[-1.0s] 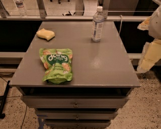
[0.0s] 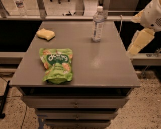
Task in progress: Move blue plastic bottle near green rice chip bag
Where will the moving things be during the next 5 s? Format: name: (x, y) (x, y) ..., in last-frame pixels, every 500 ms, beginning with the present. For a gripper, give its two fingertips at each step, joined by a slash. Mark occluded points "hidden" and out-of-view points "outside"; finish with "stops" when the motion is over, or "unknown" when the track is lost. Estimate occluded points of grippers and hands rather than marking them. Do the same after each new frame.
clear plastic bottle with blue label: (98, 25) (98, 25) (98, 25) (98, 25) (98, 25) (98, 25) (98, 25) (98, 25) (97, 25) (97, 23) (96, 22)
robot gripper with yellow fingers: (128, 55)/(132, 20) (122, 49)/(130, 17) (119, 47)/(129, 15) (112, 41)/(126, 15) (105, 35)/(121, 14) (98, 31)/(115, 14) (92, 29)/(108, 14) (90, 27)/(102, 15) (91, 26)/(96, 19) (91, 24)/(95, 17) (90, 23)/(95, 17)

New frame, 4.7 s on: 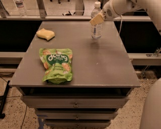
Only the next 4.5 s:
clear plastic bottle with blue label: (97, 22) (96, 22) (95, 22) (93, 30) (84, 42) (80, 43) (80, 43) (80, 44) (79, 44) (78, 44)
robot gripper with yellow fingers: (91, 23)/(95, 16) (90, 24)/(95, 17) (90, 24)/(95, 17) (87, 32)/(92, 24) (78, 44)/(83, 35) (74, 47)/(79, 37) (74, 47)/(79, 37) (74, 49)/(80, 36) (72, 54)/(81, 34) (72, 58)/(82, 32)

